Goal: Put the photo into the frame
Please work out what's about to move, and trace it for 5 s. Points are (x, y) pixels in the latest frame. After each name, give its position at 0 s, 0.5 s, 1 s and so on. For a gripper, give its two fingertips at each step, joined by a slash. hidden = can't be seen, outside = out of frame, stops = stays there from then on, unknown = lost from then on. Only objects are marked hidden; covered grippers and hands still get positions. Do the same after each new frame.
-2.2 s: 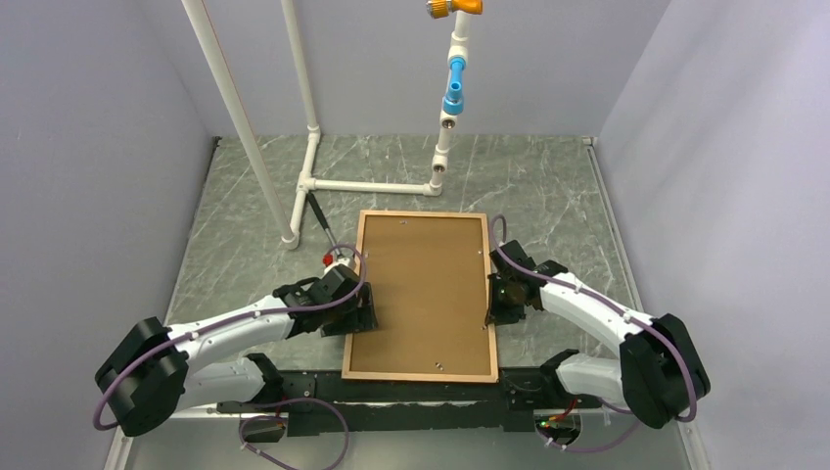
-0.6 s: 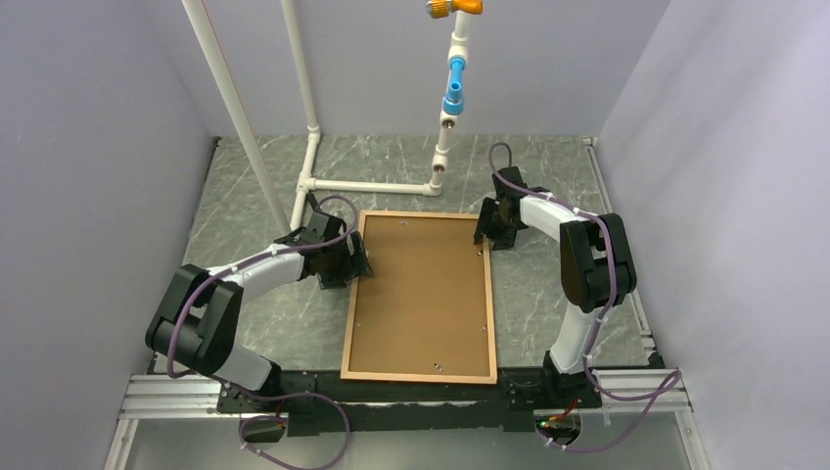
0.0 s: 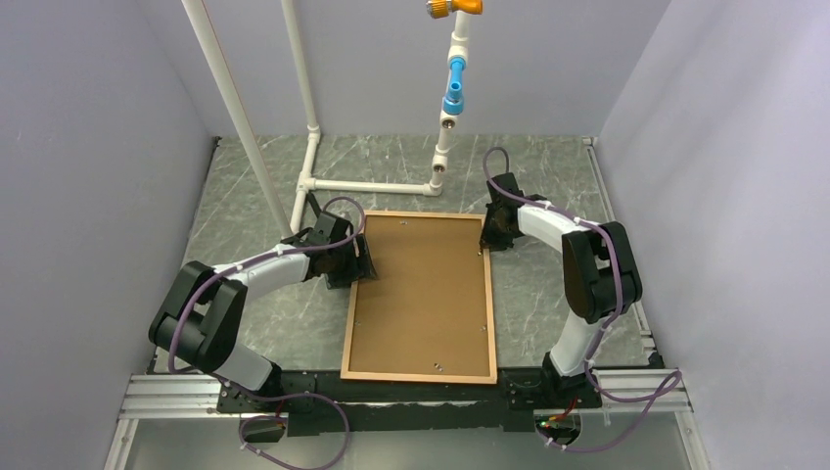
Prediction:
robot's right gripper: (483, 247)/(488, 249) (487, 254)/(492, 255) (489, 260)/(497, 261) (483, 266)/(497, 267) (483, 265)/(499, 268) (483, 263)/(497, 269) (488, 258)/(501, 265) (493, 259)/(498, 262) (494, 259)/(498, 261) (484, 244)/(517, 256) (480, 272)/(511, 284)

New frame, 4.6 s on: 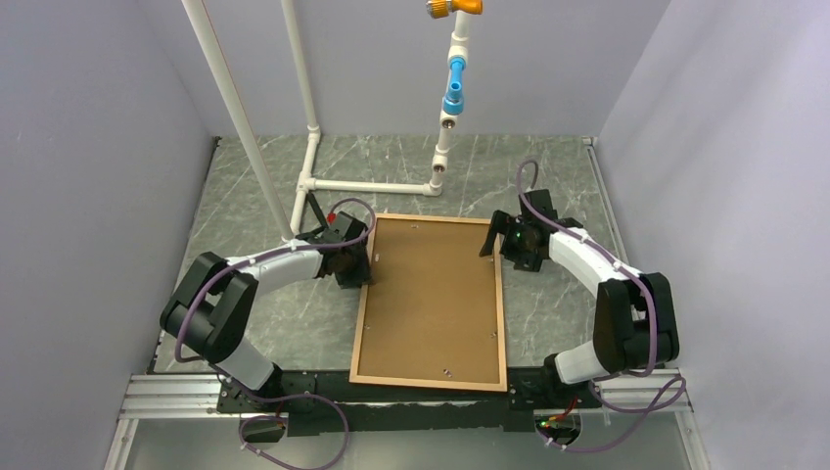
robot's left gripper: (362, 285)/(374, 281) (365, 265)/(388, 259) (366, 262)/(379, 259) (372, 258)/(372, 258) (366, 257)/(382, 255) (373, 251)/(376, 251) (366, 251)/(380, 250) (351, 274)/(375, 271) (365, 298)/(377, 296) (377, 276)/(389, 277) (376, 261)/(402, 266)
robot's right gripper: (482, 253)/(514, 266) (480, 272)/(511, 284) (480, 273)/(511, 285) (480, 272)/(511, 284) (480, 272)/(511, 284) (480, 273)/(511, 285) (480, 272)/(511, 284) (481, 279)/(513, 291) (476, 294)/(506, 307) (474, 310)/(505, 322) (461, 323)/(492, 334)

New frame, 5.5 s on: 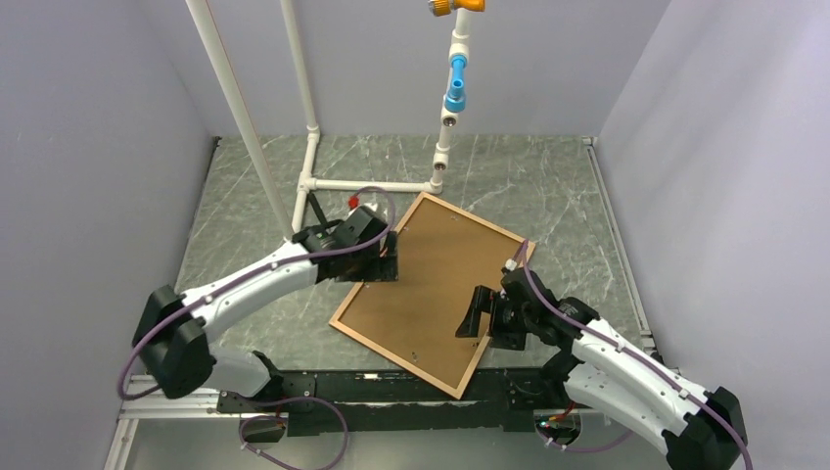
robot's left gripper: (360, 277)/(396, 277) (341, 336)/(375, 327) (350, 357)/(379, 345) (361, 351)/(383, 338) (367, 349)/(388, 335) (371, 348)/(394, 336) (363, 345)/(380, 335) (365, 342)/(375, 337) (348, 336)/(359, 331) (345, 341)/(345, 341) (340, 336)/(368, 330)
robot's right gripper: (458, 333)/(489, 343) (454, 285)/(487, 294) (478, 230)/(508, 244) (478, 209)/(507, 221) (479, 221)/(506, 231) (490, 259)/(518, 274) (497, 266)/(526, 281) (500, 260)/(529, 275) (501, 260)/(531, 275) (502, 261)/(532, 276) (504, 242)/(535, 256)

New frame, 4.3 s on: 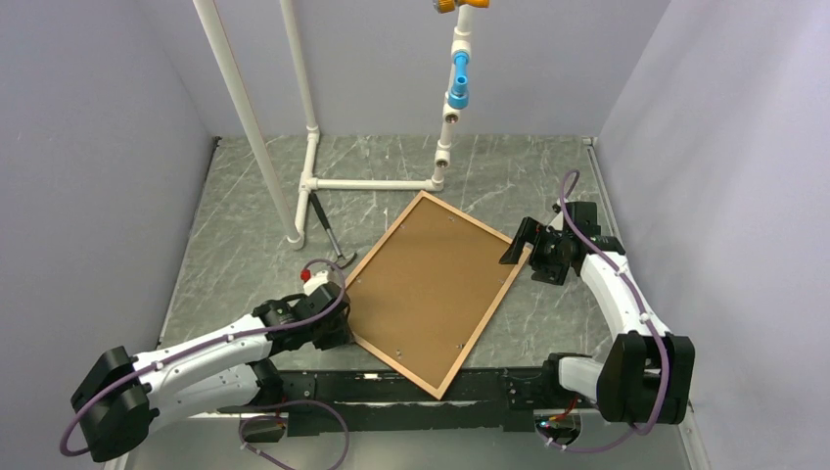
black-handled hammer: (328, 232) (328, 232) (328, 232) (328, 232) (332, 231) (343, 222) (355, 206) stops
robot's left gripper: (347, 339)/(351, 337) (345, 334)/(354, 332) (342, 345)/(375, 333) (350, 336)/(375, 318) (341, 318)/(370, 303) (349, 304)/(382, 296) (361, 267)/(394, 264) (348, 270)/(383, 266) (343, 280)/(379, 278) (319, 306)/(357, 300) (334, 308)/(368, 299)
robot's right gripper: (502, 260)/(532, 276) (503, 257)/(534, 272) (496, 212)/(525, 225) (473, 226)/(500, 236) (486, 251)/(515, 261) (504, 280)/(536, 294) (506, 297)/(538, 314) (501, 294)/(532, 311) (492, 283)/(522, 300) (491, 288)/(519, 305) (490, 288)/(518, 307)

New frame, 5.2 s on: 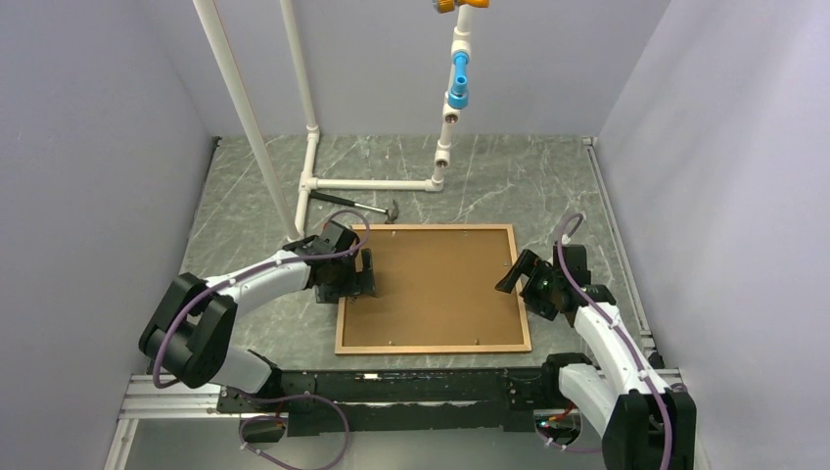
robot's left gripper: (342, 301)/(376, 294) (332, 300)/(366, 296) (339, 303)/(358, 301) (340, 302)/(349, 301) (335, 302)/(360, 299) (342, 299)/(343, 299) (327, 304)/(358, 298) (329, 308)/(362, 298) (330, 316)/(364, 306) stops
robot's right gripper: (497, 286)/(526, 305) (496, 289)/(524, 309) (496, 289)/(523, 309) (495, 289)/(523, 309) (495, 289)/(523, 309) (495, 289)/(523, 309) (495, 289)/(523, 308) (499, 272)/(529, 289) (501, 262)/(533, 275) (499, 263)/(518, 269) (512, 264)/(514, 265)

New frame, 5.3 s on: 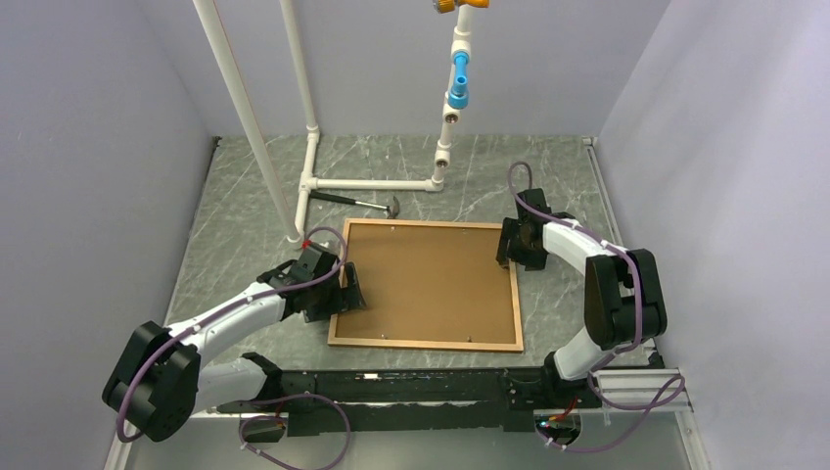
wooden picture frame: (427, 284) (425, 284) (423, 284) (403, 282) (399, 282) (398, 281) (397, 280) (395, 276) (393, 270) stops
robot's left gripper: (331, 315)/(364, 305) (325, 308)/(360, 304) (330, 295)/(363, 294) (336, 293)/(367, 294) (360, 305)/(389, 314) (395, 319)/(425, 336) (427, 318)/(457, 347) (403, 312)/(432, 343) (392, 315)/(416, 349) (375, 314)/(389, 332) (373, 315)/(374, 316)
robot's right gripper: (501, 261)/(525, 267) (495, 264)/(529, 275) (480, 289)/(513, 300) (459, 280)/(492, 288) (474, 314)/(504, 323) (485, 334)/(494, 337) (484, 335)/(490, 337) (486, 327)/(492, 329) (485, 314)/(491, 315) (485, 312)/(491, 314) (480, 304)/(486, 306)

